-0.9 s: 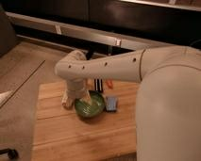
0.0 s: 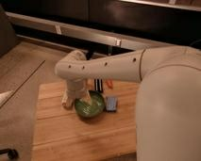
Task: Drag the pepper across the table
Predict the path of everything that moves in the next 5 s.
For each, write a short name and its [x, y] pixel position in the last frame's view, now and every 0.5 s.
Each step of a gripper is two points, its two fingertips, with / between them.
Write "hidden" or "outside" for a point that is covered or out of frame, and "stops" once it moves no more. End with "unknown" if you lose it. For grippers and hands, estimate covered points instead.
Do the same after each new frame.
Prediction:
robot's right gripper: [70, 106]/[89, 104] [70, 106]/[89, 104] [70, 106]/[89, 104] [72, 104]/[92, 102] [90, 87]/[108, 83] [92, 86]/[110, 82] [101, 77]/[118, 73] [112, 75]/[128, 73] [113, 76]/[129, 74] [114, 77]/[130, 76] [108, 76]/[121, 74]

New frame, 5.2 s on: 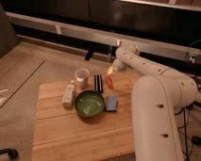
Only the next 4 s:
red pepper: [109, 82] [109, 82] [109, 82] [109, 82] [109, 82] [113, 82] [120, 81] [128, 81] [134, 80]
robot's right gripper: [108, 76]/[121, 73] [110, 77]/[123, 75] [108, 79]/[121, 77] [105, 84]/[118, 81] [107, 85]/[113, 83] [114, 82]/[115, 82] [123, 81]/[124, 81] [134, 81]/[135, 81] [131, 81]/[138, 81]

